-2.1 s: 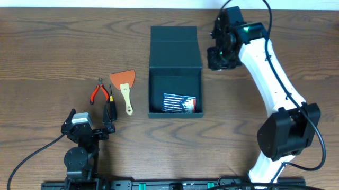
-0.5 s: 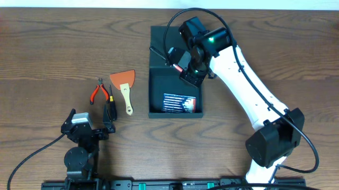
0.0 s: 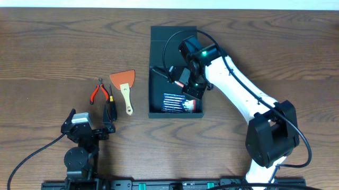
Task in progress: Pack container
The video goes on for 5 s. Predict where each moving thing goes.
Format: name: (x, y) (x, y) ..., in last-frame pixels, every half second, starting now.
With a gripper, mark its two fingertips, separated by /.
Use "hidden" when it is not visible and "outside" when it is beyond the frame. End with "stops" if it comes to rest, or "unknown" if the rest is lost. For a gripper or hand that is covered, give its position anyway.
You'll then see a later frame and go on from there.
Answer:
small hammer with black and red handle: (175, 81) (175, 81) (175, 80) (175, 80) (175, 82) (175, 84) (176, 86) stops
robot's right gripper: (188, 98)/(191, 91) (190, 96)/(192, 89) (191, 95)/(193, 88) (191, 95)/(193, 89) (191, 97)/(193, 90) (191, 100)/(194, 91) (190, 100)/(194, 90) (180, 82)/(190, 72) (195, 56)/(221, 50) (240, 51)/(268, 54) (251, 50)/(279, 56)

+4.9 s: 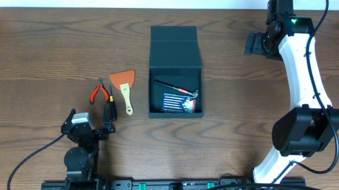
robot's left gripper: (76, 110)/(105, 106) (76, 110)/(105, 106) (76, 111)/(105, 108) (71, 101)/(102, 98) (98, 108)/(124, 105) (96, 114)/(121, 110) (92, 110)/(118, 106) (96, 112)/(120, 108) (97, 110)/(121, 106) (97, 107)/(121, 103) (98, 110)/(121, 107)

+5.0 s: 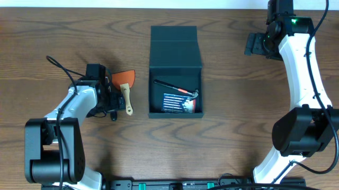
robot's left gripper: (98, 110)/(121, 107) (102, 110)/(117, 107) (106, 109)/(118, 107) (107, 110)/(118, 107) (107, 110)/(118, 107) (107, 109)/(118, 107) (109, 108)/(121, 107) (109, 109)/(118, 108) (111, 110)/(116, 109) (112, 110)/(115, 110) (112, 113)/(114, 113)

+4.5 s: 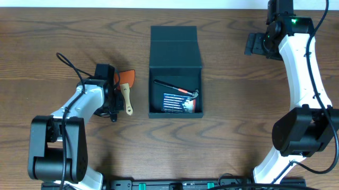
black and yellow screwdriver: (112, 105) (111, 100) (111, 96) (110, 92) (133, 93) (157, 95) (176, 96) (175, 98) (175, 101) (175, 103) hidden
robot's left gripper: (112, 110)/(115, 110) (112, 113)/(114, 113) (110, 107)/(112, 107) (110, 98)/(112, 98) (125, 79)/(127, 79) (163, 84)/(164, 85) (175, 97)/(175, 98) (172, 103)/(173, 104) (172, 104)/(172, 105) (169, 100)/(174, 110) (172, 91)/(177, 101)

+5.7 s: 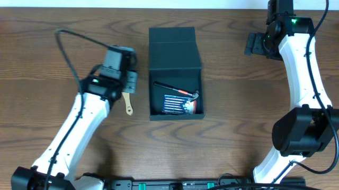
orange scraper with wooden handle: (124, 90) (124, 90) (124, 90) (124, 90) (123, 90) (121, 90) (121, 84) (120, 70) (138, 66) (166, 74) (181, 86)
robot's left gripper: (115, 75)/(128, 77) (99, 80)/(126, 78) (111, 100)/(133, 95) (119, 101)/(131, 98) (123, 100)/(127, 99) (124, 100)/(126, 99) (123, 93)/(124, 93) (119, 79)/(121, 79) (135, 75)/(136, 76) (163, 85)/(164, 87) (170, 93)/(171, 94)

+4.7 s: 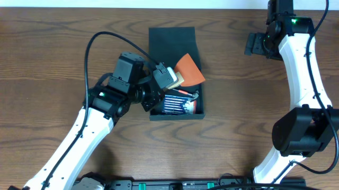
orange scraper with wooden handle: (177, 79) (184, 91) (183, 90) (181, 88) (178, 89) (177, 91) (176, 94) (174, 97) stops
robot's left gripper: (166, 87)/(167, 89) (173, 97)/(173, 99) (175, 94)/(175, 95) (171, 94)/(172, 95) (168, 95)/(169, 96) (168, 97)/(168, 99) (166, 97)/(170, 101) (165, 92)/(174, 102) (155, 68)/(177, 82) (96, 82)/(123, 79) (89, 98)/(113, 91)

